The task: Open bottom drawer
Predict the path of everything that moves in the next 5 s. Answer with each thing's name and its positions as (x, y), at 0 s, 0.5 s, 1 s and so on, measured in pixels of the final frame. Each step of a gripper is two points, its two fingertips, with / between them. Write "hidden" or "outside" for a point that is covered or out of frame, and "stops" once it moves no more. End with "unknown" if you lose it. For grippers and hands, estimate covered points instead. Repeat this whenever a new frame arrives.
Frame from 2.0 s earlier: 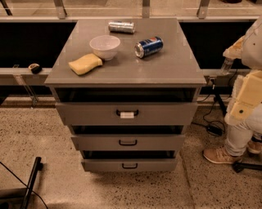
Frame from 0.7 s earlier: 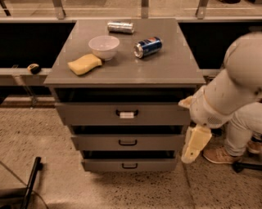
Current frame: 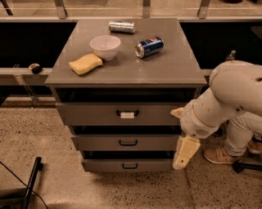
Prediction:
robot gripper: (171, 113)/(176, 168) (164, 123)/(167, 175) (161, 130)/(159, 178) (153, 132)/(152, 178) (145, 134)/(146, 178) (139, 136)/(142, 179) (139, 140)/(142, 182) (148, 143)/(154, 183) (157, 147)/(163, 184) (156, 153)/(163, 187) (158, 155)/(163, 188)

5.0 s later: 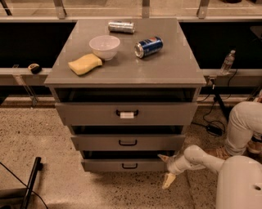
gray drawer with black handle: (129, 162) (129, 162) (129, 162) (129, 162) (129, 164) (129, 168) (129, 171) stops
robot gripper: (158, 155)/(163, 188) (160, 153)/(163, 184) (161, 154)/(163, 179) (160, 156)/(162, 178) (160, 160)/(160, 176) (161, 170)/(163, 189) (163, 180)/(165, 202) (161, 175)/(163, 197) (161, 171)/(162, 184) (160, 166)/(161, 171) (160, 167)/(160, 170)

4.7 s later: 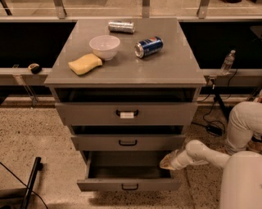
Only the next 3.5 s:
gray drawer with black handle: (129, 172) (129, 172) (129, 172) (129, 174) (129, 178) (129, 180) stops
robot gripper: (160, 165)/(160, 167) (160, 169)/(160, 171) (159, 173)/(160, 175) (159, 178)/(159, 180) (159, 183)/(160, 186) (160, 187)/(160, 190) (162, 184)/(162, 186) (163, 180)/(163, 183)

